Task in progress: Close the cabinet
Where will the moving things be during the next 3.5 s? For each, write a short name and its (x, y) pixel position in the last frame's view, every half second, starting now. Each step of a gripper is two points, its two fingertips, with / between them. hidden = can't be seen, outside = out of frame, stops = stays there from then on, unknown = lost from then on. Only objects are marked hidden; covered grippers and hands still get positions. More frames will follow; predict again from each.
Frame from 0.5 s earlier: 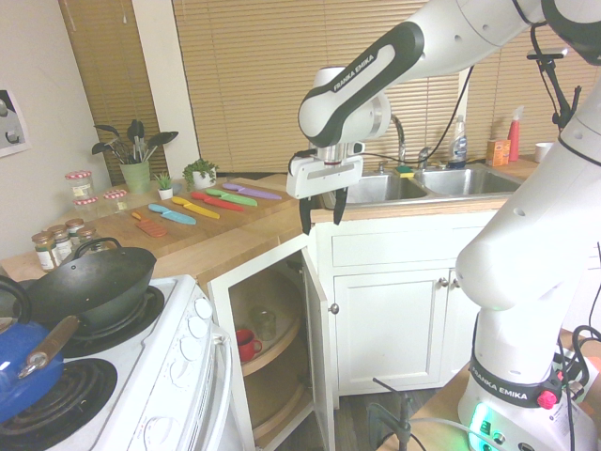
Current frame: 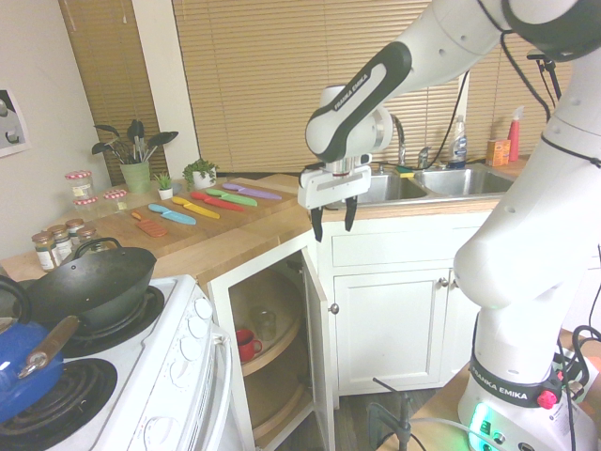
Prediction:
robot gripper: (319, 241)/(348, 231) (324, 265)/(351, 255) (329, 289)/(354, 278) (326, 293)/(350, 281) (327, 291)/(346, 281) (334, 288)/(343, 282) (331, 287)/(334, 283) (322, 288)/(325, 285)

